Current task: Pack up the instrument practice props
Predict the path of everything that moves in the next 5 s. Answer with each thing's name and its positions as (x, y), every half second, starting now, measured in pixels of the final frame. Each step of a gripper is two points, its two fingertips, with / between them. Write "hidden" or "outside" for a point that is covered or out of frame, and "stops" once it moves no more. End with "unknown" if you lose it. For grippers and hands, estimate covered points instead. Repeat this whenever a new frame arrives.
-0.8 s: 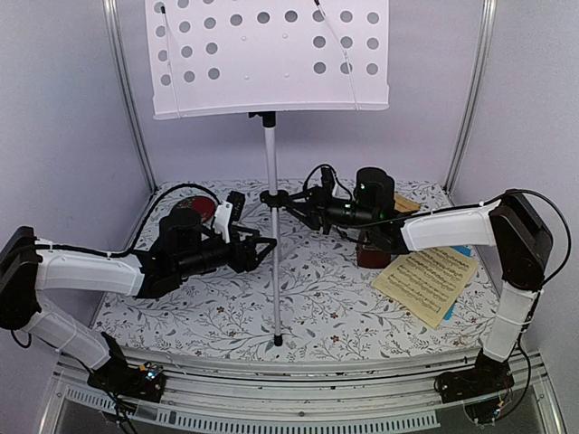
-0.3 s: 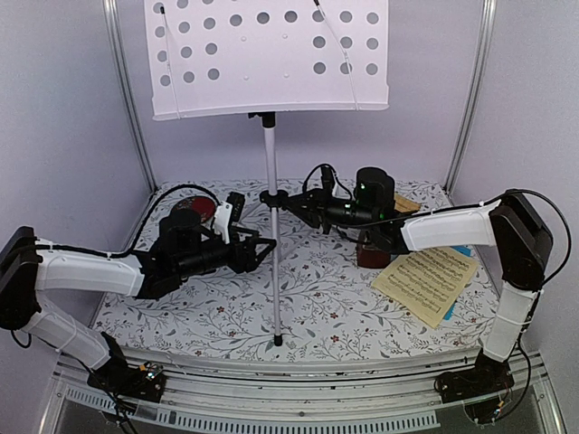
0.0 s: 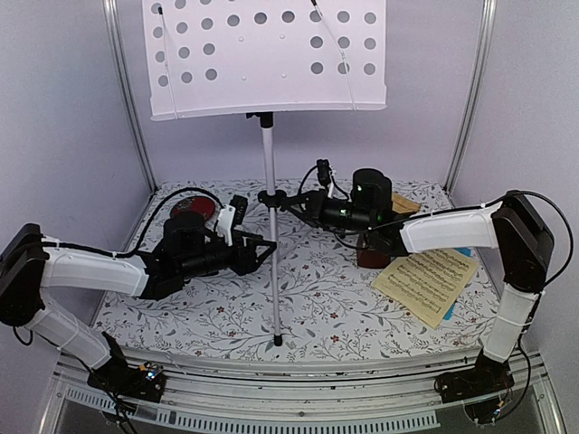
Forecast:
robot's left gripper: (263, 240)/(276, 246) (267, 243)/(278, 249) (266, 241)/(277, 246) (258, 235)/(273, 242) (247, 229)/(263, 236) (261, 230)/(274, 236) (272, 237)/(282, 240) (277, 243)/(285, 245) (283, 242)/(284, 242) (274, 232)/(276, 233) (274, 231)/(276, 232)
robot's right gripper: (283, 204)/(284, 205) (291, 205)/(292, 204) (295, 198)/(295, 195) (300, 193)/(316, 161) (360, 155)/(378, 150) (293, 141)/(296, 141) (273, 141)/(275, 138) (268, 125)/(269, 122) (268, 124)/(268, 121) (265, 136)/(265, 133) (261, 150)/(262, 146)

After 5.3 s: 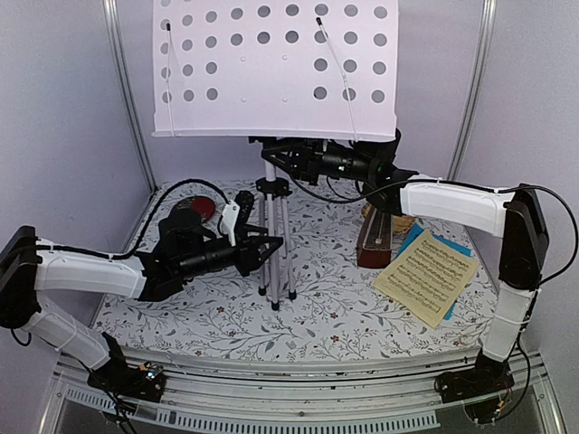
white perforated music stand: (272, 143) (274, 145) (275, 146) (275, 150) (270, 161) (265, 171) (247, 204) (240, 248) (262, 251) (287, 247) (292, 252)
robot's left gripper: (273, 232)/(281, 239) (254, 231)/(277, 244) (268, 215)/(298, 229) (280, 222)/(295, 228) (276, 228)/(290, 235) (263, 240)/(277, 246) (245, 255)/(256, 255) (244, 293)/(256, 289) (275, 289)/(288, 284) (292, 283)/(305, 278) (286, 279)/(304, 275)
robot's right gripper: (261, 156)/(263, 151) (263, 159)/(264, 154) (263, 161)/(265, 155) (266, 160)/(268, 155) (275, 149)/(284, 139) (306, 181)/(324, 171) (352, 178)/(375, 171) (392, 178)/(422, 180) (404, 181)/(436, 186) (409, 185)/(441, 190) (411, 187)/(442, 192)

